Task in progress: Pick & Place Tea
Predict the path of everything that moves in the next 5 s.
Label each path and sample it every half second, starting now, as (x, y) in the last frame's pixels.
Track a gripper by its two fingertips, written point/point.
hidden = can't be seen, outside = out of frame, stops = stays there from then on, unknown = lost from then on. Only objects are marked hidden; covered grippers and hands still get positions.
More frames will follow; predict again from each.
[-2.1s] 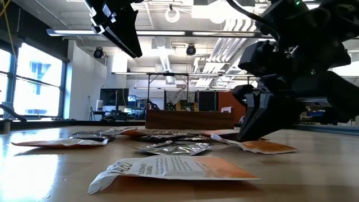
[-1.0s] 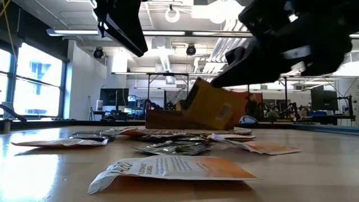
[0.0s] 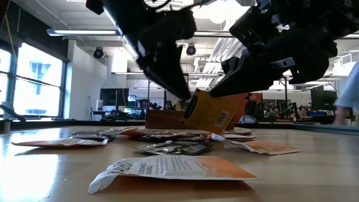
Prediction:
yellow tea packet: (209, 112) (212, 113) (210, 112) (209, 111) (207, 103) (205, 76) (215, 15) (226, 1) (233, 6) (234, 14) (224, 23)
robot's left gripper: (187, 98)/(191, 97) (184, 109)/(187, 110) (195, 108)/(198, 108) (198, 107)/(198, 107) (199, 104)/(199, 104) (191, 55)/(191, 55) (186, 1)/(186, 1) outside (212, 7)/(212, 7) (218, 7)/(217, 7) (218, 6)/(214, 15)
robot's right gripper: (212, 94)/(212, 94) (212, 95)/(212, 95) (211, 95)/(211, 95) (207, 89)/(207, 89) (208, 72)/(203, 76) (250, 43)/(242, 52) (230, 11)/(219, 29) outside/(217, 17) outside/(229, 21) (236, 18)/(231, 26) (232, 22)/(231, 24)

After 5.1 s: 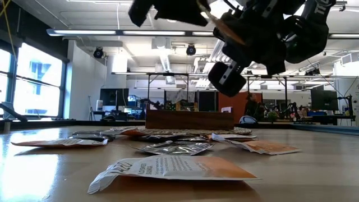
yellow tea packet: (221, 25) (188, 67) (191, 92) (191, 104) (191, 113) stops
robot's left gripper: (209, 12)/(206, 23) (152, 29)/(158, 33) (131, 60)/(138, 65) (135, 64)/(143, 68) (140, 63)/(147, 65) (123, 29)/(128, 22) (131, 73)/(136, 62) (134, 108)/(138, 99) (136, 97)/(133, 93) (146, 95)/(149, 90) (152, 96)/(160, 87)
robot's right gripper: (225, 27)/(224, 28) (190, 70)/(190, 71) (193, 100)/(193, 100) (193, 103)/(194, 103) (194, 91)/(195, 91) (224, 51)/(221, 54) (236, 75)/(233, 78) (228, 92)/(226, 94) (227, 93)/(225, 94) (231, 99)/(229, 101) (228, 98)/(227, 99)

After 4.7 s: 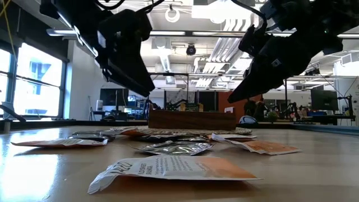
white and orange tea packet: (127, 132) (127, 132) (127, 132) (125, 132) (122, 133) (121, 132) (124, 132) (125, 132) (125, 133) (120, 133) (114, 132)
dark foil tea packet: (91, 137) (91, 137) (91, 137) (88, 137) (83, 135) (84, 136) (86, 136) (86, 136) (85, 136) (83, 136) (81, 136)
robot's left gripper: (150, 94)/(155, 88) (153, 96)/(164, 82) (133, 99)/(153, 80) (108, 122)/(133, 107) (104, 137)/(128, 123) (101, 136)/(124, 124) (107, 128)/(119, 121) (108, 131)/(117, 126) (104, 134)/(115, 129) (104, 132)/(114, 127) (100, 133)/(110, 128)
robot's right gripper: (230, 99)/(229, 101) (228, 98)/(228, 100) (224, 94)/(222, 94) (202, 63)/(203, 64) (205, 75)/(205, 76) (206, 78)/(207, 80) (206, 78)/(207, 80) (206, 78)/(207, 80) (184, 91)/(183, 91) (148, 130)/(148, 130) (135, 140)/(135, 140)

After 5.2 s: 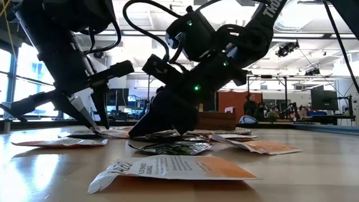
white and orange tea packet: (113, 132) (121, 109) (128, 85) (157, 89) (166, 101) (167, 108) (166, 110) (166, 111) stops
white and orange tea packet: (231, 137) (231, 137) (231, 137) (231, 137) (231, 137) (231, 137) (230, 137) (229, 137) (228, 137) (226, 137) (209, 109)
robot's left gripper: (101, 132)/(109, 129) (101, 129)/(102, 129) (126, 75)/(126, 75) (166, 74)/(166, 74) (166, 100)/(166, 100) (167, 103)/(167, 104) (165, 93)/(168, 95) (173, 75)/(179, 76) (162, 59)/(169, 61) (149, 58)/(156, 62) (142, 51)/(148, 54)
robot's right gripper: (135, 141)/(135, 141) (136, 136)/(136, 136) (187, 54)/(187, 54) (237, 62)/(237, 62) (241, 67)/(241, 67) (241, 66)/(241, 66) (244, 67)/(243, 68) (243, 95)/(241, 98) (235, 132)/(235, 133) (242, 157)/(241, 154) (233, 115)/(233, 114)

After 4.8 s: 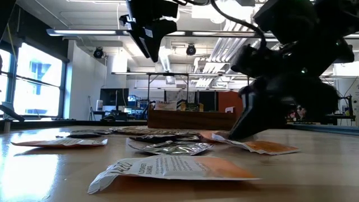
white and orange tea packet: (225, 136) (190, 78) (181, 86) (174, 98) (167, 109) (165, 112) stops
robot's left gripper: (150, 58)/(156, 62) (137, 29)/(143, 30) (132, 19)/(139, 19) (129, 20)/(135, 20) (126, 21)/(132, 21) (101, 40)/(104, 38) (65, 48)/(68, 40) (91, 44)/(82, 24) (96, 103)/(89, 95) (118, 136)/(99, 137) (118, 114)/(102, 113)
robot's right gripper: (242, 151)/(242, 150) (199, 76)/(198, 76) (174, 91)/(174, 91) (171, 102)/(169, 100) (179, 98)/(176, 93) (196, 73)/(194, 72) (221, 64)/(219, 63) (234, 46)/(232, 47) (231, 40)/(229, 41) (231, 41)/(230, 42) (232, 46)/(231, 47)

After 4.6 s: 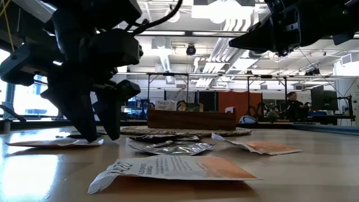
white and orange tea packet: (56, 143) (56, 143) (56, 143) (65, 142) (80, 140) (110, 128) (143, 108) (164, 98) (166, 103) (166, 110) (165, 113)
robot's left gripper: (115, 140)/(93, 141) (100, 116)/(83, 114) (113, 126)/(87, 126) (116, 142)/(82, 147) (106, 149)/(103, 149) (131, 128)/(131, 128) (159, 89)/(159, 89) (164, 84)/(164, 84) (166, 93)/(166, 93) (166, 94)/(170, 97) (172, 96)/(177, 98)

